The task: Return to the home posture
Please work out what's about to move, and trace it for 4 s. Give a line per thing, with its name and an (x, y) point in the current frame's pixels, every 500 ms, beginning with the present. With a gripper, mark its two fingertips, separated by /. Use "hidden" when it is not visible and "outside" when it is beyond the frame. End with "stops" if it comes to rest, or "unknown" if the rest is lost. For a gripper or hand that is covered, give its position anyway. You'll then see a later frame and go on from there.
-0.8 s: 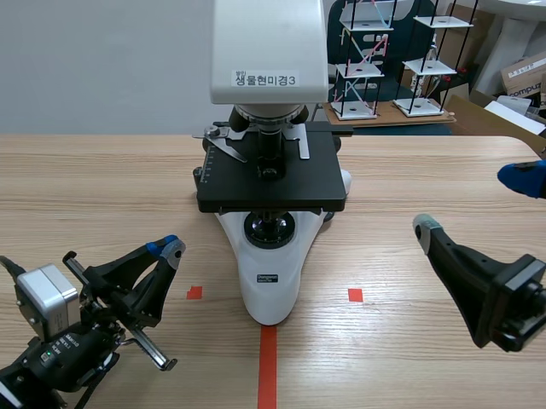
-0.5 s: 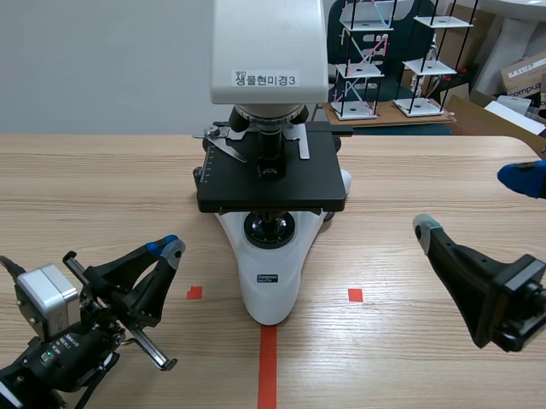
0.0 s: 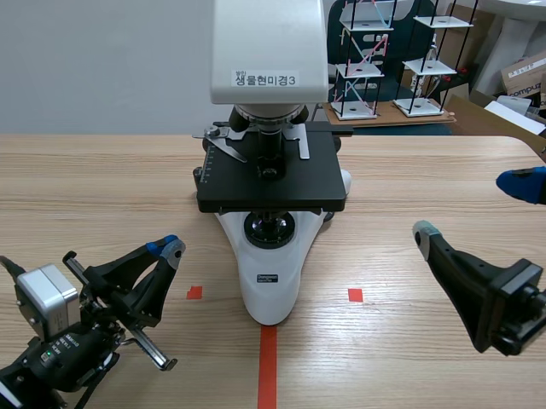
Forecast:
robot's left gripper: (179, 248)/(179, 248) (179, 249)/(179, 249) (127, 243)/(127, 243) (65, 265)/(65, 265) outside/(30, 337) outside/(23, 329) stops

